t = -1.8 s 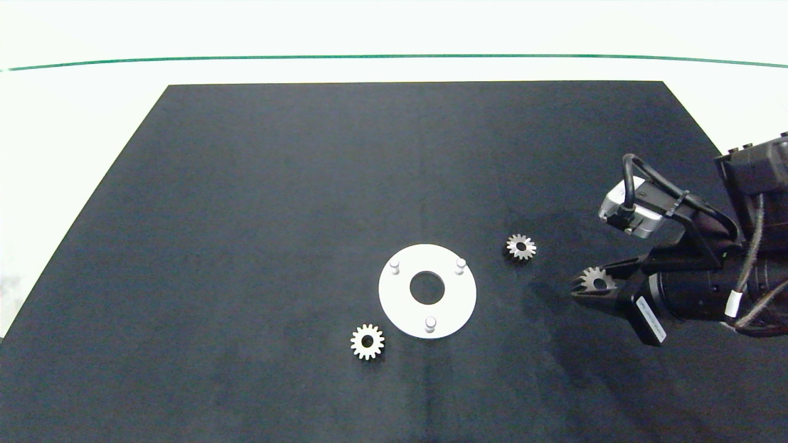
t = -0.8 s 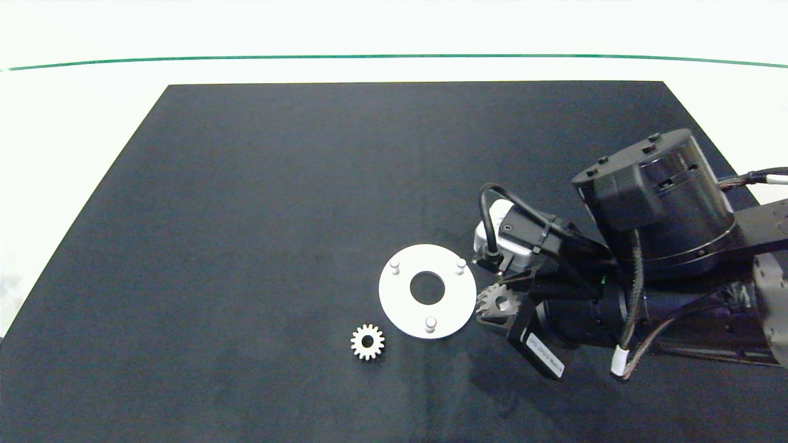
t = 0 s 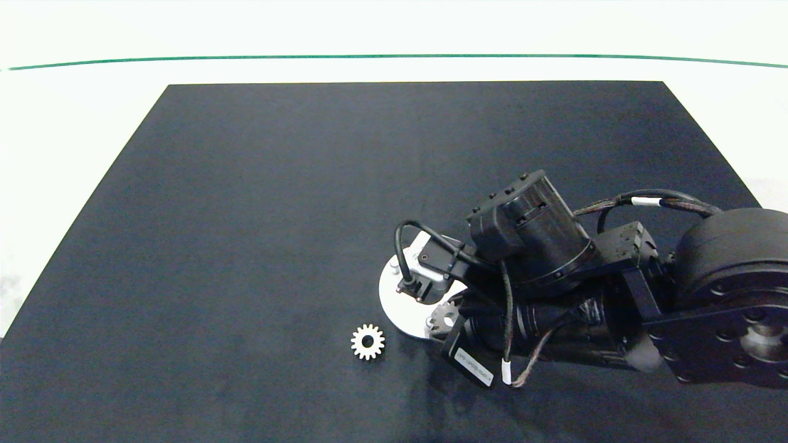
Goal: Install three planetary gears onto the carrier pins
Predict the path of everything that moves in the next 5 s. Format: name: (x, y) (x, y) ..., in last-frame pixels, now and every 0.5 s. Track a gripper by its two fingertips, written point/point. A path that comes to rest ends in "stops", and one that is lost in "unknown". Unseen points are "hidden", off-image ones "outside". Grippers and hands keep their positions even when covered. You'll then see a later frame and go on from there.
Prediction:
small silver gear: (447, 322) (437, 319) (433, 319) stops
robot's right gripper: (442, 317)/(445, 311) (431, 316)/(435, 310) (428, 316)/(432, 310) (426, 316)/(429, 311) (409, 349)/(446, 282) (410, 350)/(448, 284) (509, 280)/(557, 228) (530, 247)/(582, 214) (509, 255)/(556, 224) (504, 258)/(543, 232) (504, 253)/(535, 233)

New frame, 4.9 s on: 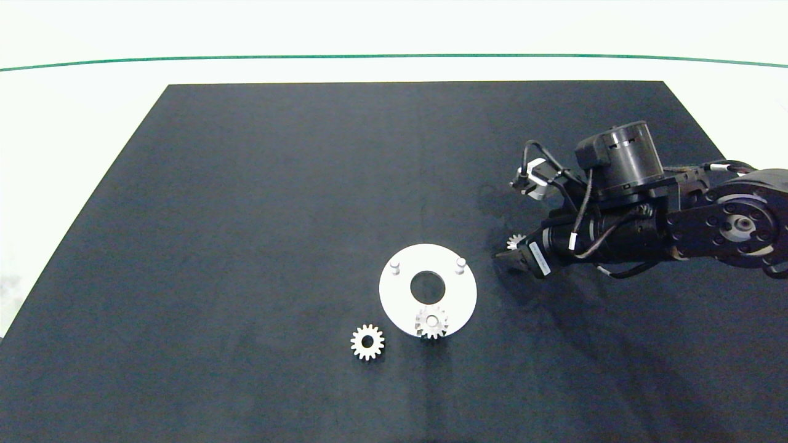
small silver gear: (521, 249) (521, 248) (521, 247) (521, 248) (521, 249) (522, 250) (506, 249) (491, 250) (476, 252) (466, 253) (464, 256)
robot's right gripper: (503, 253)/(536, 231) (505, 253)/(531, 236) (508, 250)/(527, 238) (512, 248)/(523, 241) (516, 248)/(521, 245) (518, 249)/(519, 248) (506, 244)/(508, 243) (486, 240)/(488, 239) (468, 243)/(469, 241) (462, 251)/(464, 250) (459, 255)/(461, 253)

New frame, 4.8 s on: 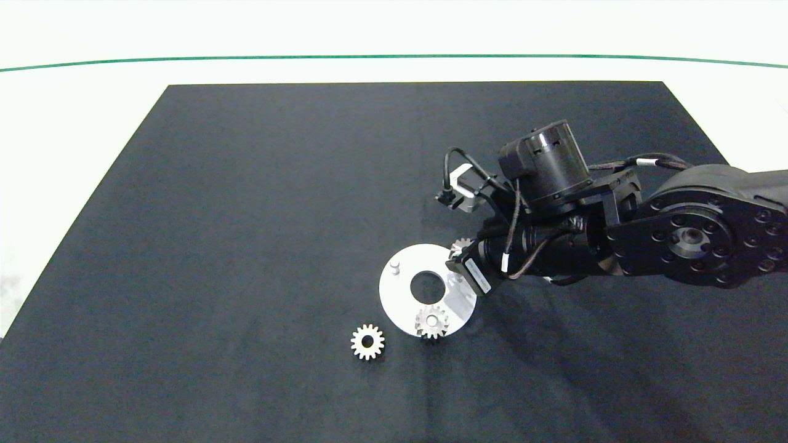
robot's left gripper: outside outside outside outside outside (42, 401)/outside (179, 369)/outside (257, 338)/(308, 403) (298, 340)/(348, 403) (321, 324)/(373, 382) (335, 322)/(384, 376)
robot's right gripper: (460, 253)/(461, 252) (460, 256)/(461, 255) (437, 277)/(481, 235) (439, 277)/(484, 235) (579, 256)/(646, 198) outside outside stops

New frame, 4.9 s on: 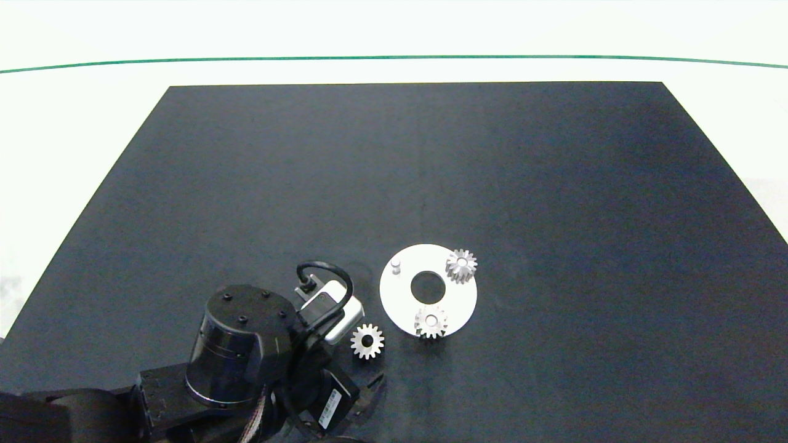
small silver gear: (367, 342) (367, 342) (367, 342) (367, 342) (365, 341) (364, 340) (366, 341) (367, 332) (373, 291) (382, 267) (389, 264)
robot's left gripper: (331, 323)/(382, 379) (343, 322)/(387, 367) (348, 330)/(385, 368) (353, 328)/(382, 357) (356, 336)/(377, 357) (360, 340)/(372, 352) (366, 347)/(371, 352) (367, 337)/(370, 340) (371, 299)/(375, 302) (391, 262)/(394, 265) (399, 265)/(402, 268)

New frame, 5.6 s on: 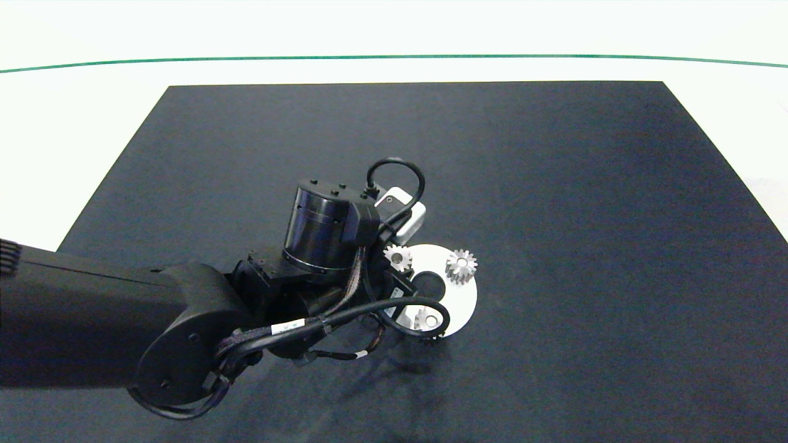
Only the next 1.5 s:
robot's left gripper: (397, 263)/(401, 265) (395, 259)/(399, 262) (372, 242)/(424, 287) (361, 240)/(415, 287)

